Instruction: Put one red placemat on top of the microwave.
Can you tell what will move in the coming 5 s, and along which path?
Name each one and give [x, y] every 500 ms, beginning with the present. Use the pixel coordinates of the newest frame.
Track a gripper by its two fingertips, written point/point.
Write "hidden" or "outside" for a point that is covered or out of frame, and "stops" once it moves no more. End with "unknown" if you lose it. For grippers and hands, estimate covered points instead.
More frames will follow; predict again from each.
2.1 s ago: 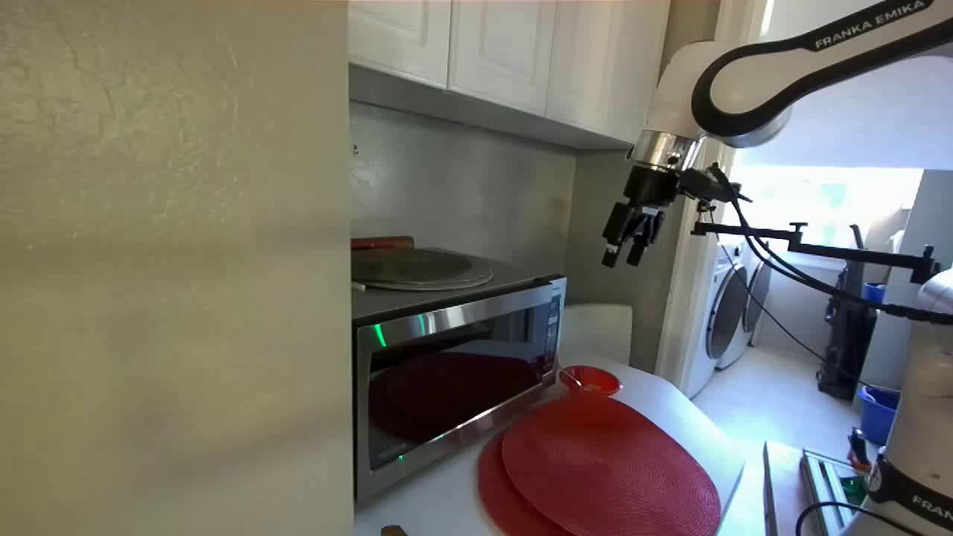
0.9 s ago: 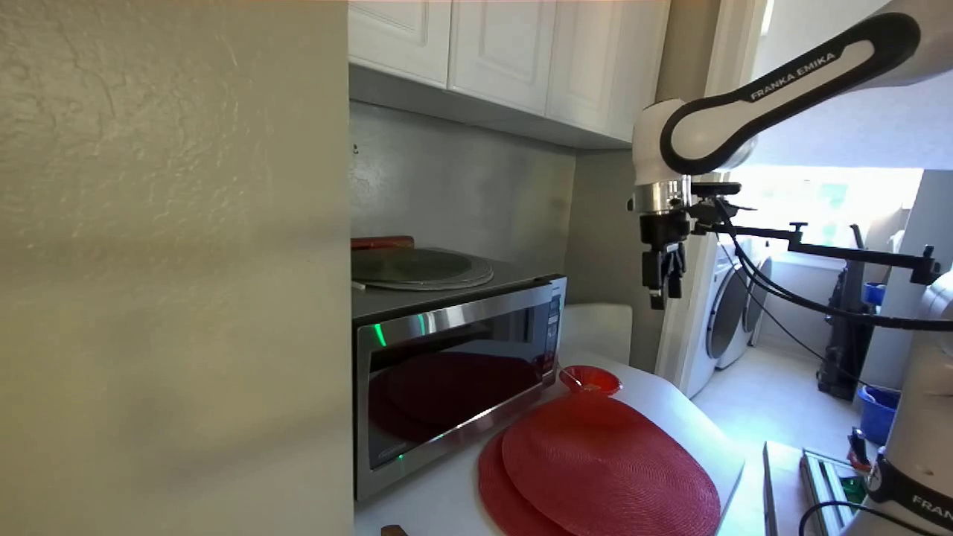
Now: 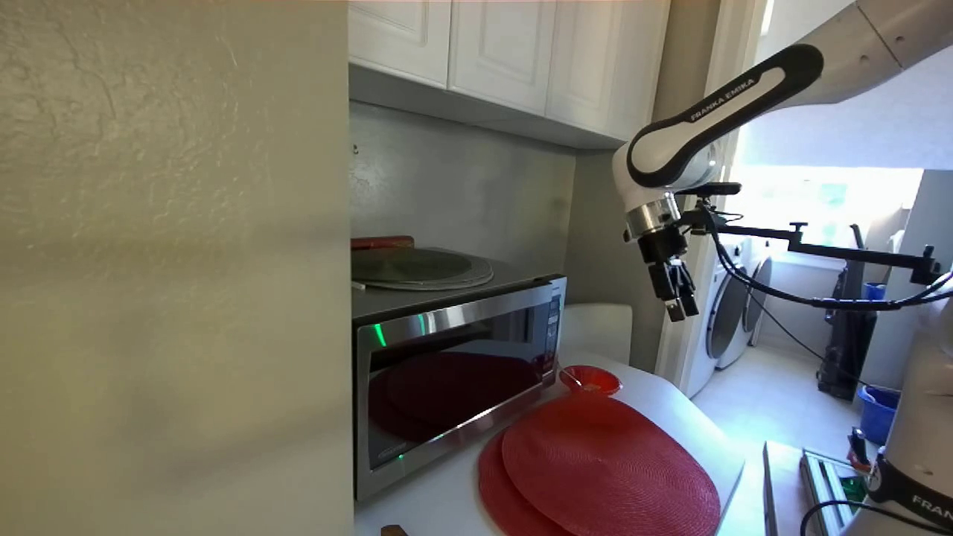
gripper: [693, 314]/[679, 320] [668, 341]/[646, 334] [640, 361]/[618, 352] [634, 359]/[613, 351] [635, 355]/[622, 348] [636, 358]/[623, 351] [642, 377]/[629, 369] [639, 385]/[627, 375] [640, 391]/[628, 380] [643, 404]/[631, 393] [636, 406]/[628, 394]

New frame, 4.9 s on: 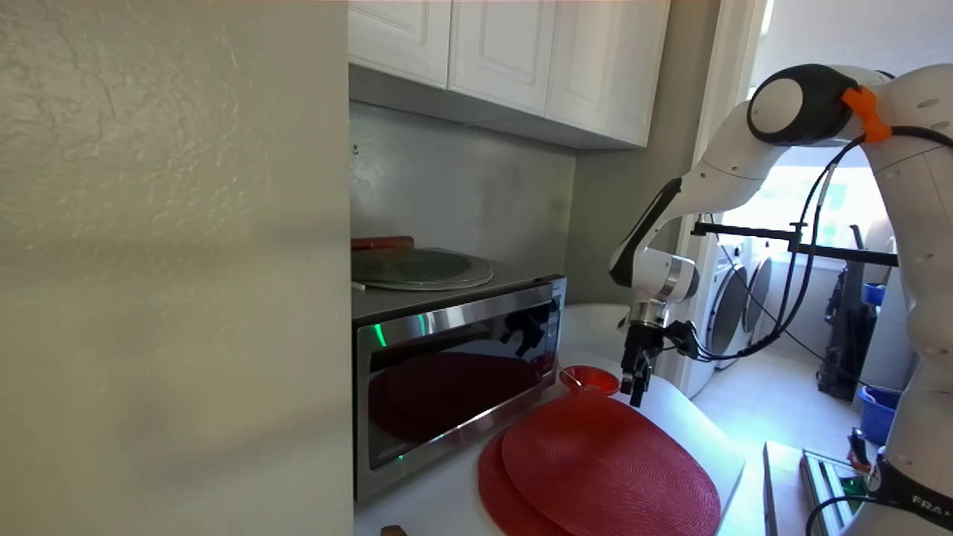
round red placemat: [608, 469] [608, 469] [608, 469] [608, 469] [609, 467] [612, 465] [625, 462] [652, 452] [638, 416] [621, 356] [609, 303]
round red woven placemat: [587, 493] [587, 493] [587, 493] [587, 493] [587, 493] [588, 493] [598, 494] [627, 502] stops
gripper: [637, 405]/[628, 394] [636, 408]/[633, 398] [637, 407]/[636, 399] [634, 418]/[635, 413] [633, 429]/[634, 427] [633, 423]/[634, 423] [649, 417]/[649, 417] [677, 392]/[677, 392] [670, 348]/[671, 347] [657, 290]/[659, 290] [651, 221]/[653, 220]

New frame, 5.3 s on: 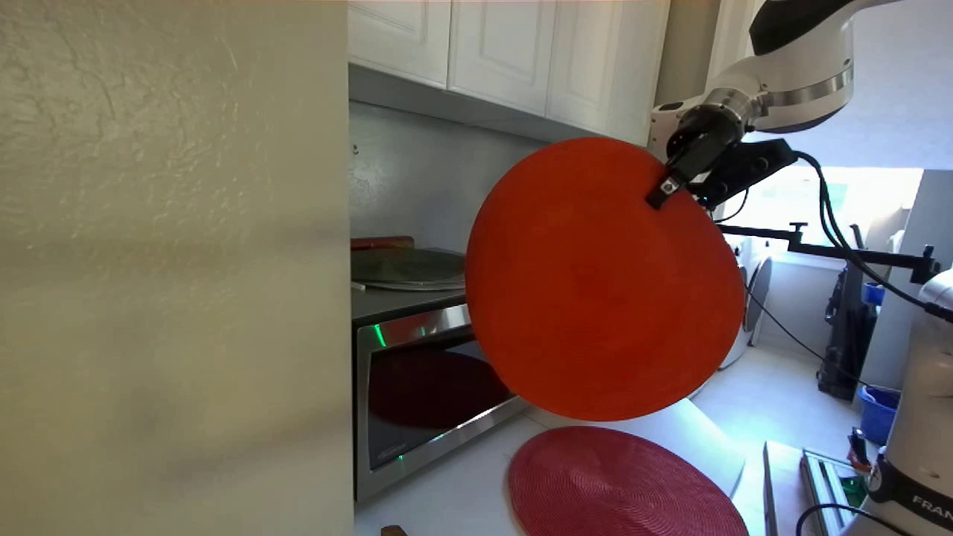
round red placemat: [605, 278] [577, 244] [550, 210] [515, 200] [476, 205] [436, 211] [414, 211] [401, 208] [389, 211] [390, 228] [395, 242]
gripper: [650, 209]/[651, 208] [649, 211]/[650, 210] [613, 134]/[614, 132] [524, 121]/[525, 119] [466, 141]/[467, 140] [459, 151]/[459, 150] [448, 160]/[448, 159] [427, 162]/[427, 161] [418, 164]/[418, 163] [424, 190]/[423, 190] [440, 202]/[439, 202]

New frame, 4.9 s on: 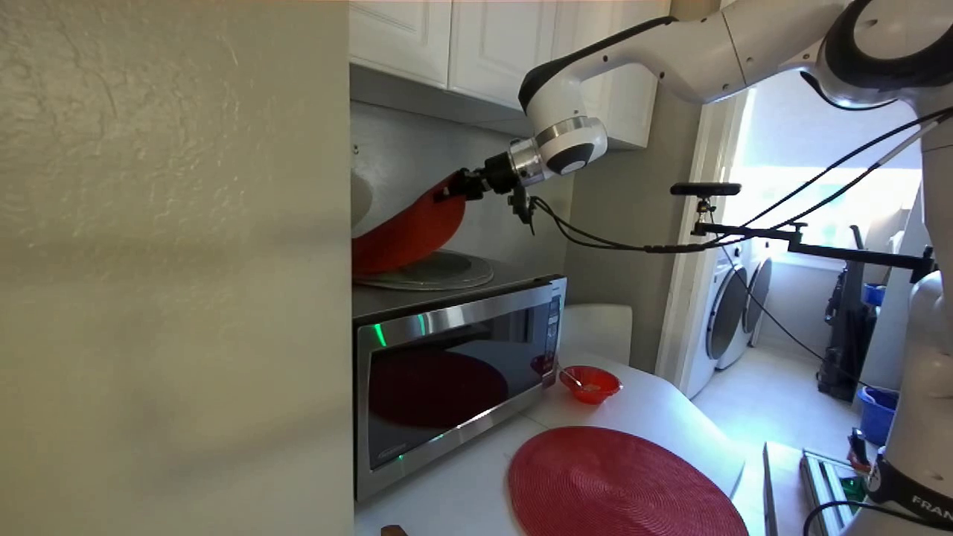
round red placemat: [393, 241] [399, 246] [395, 246] [387, 247] [384, 251] [390, 254] [397, 257] [400, 259] stops
gripper: [437, 200]/[436, 200] [442, 211]/[441, 211] [433, 219]/[432, 218] [428, 217]/[427, 216] [436, 219]/[429, 214] [452, 220]/[440, 215] [465, 214]/[456, 214] [493, 209]/[487, 213] [529, 205]/[526, 214] [577, 210]/[573, 219] [627, 220]/[614, 222]

